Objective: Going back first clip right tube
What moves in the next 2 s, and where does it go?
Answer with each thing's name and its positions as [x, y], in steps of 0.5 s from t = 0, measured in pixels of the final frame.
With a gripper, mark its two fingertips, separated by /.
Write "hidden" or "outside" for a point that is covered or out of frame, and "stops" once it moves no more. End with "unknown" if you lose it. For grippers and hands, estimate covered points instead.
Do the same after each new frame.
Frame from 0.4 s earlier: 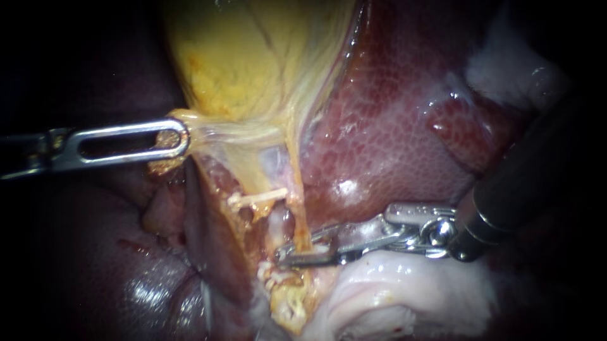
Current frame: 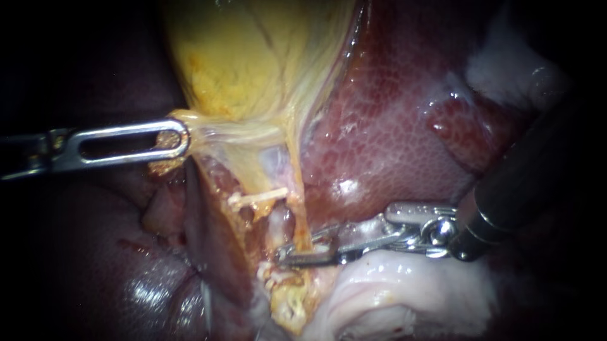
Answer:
yellow gallbladder: [260, 76] [260, 76] [261, 77] [268, 81] [282, 83]
left gripper: [189, 137]/[186, 142] [189, 138]/[186, 143] [189, 140]/[186, 145] [212, 153]/[209, 158] [267, 172]/[263, 177]
right gripper: [278, 252]/[282, 261] [286, 230]/[288, 271] [340, 185]/[343, 237] [367, 162]/[374, 223] [367, 164]/[373, 224]

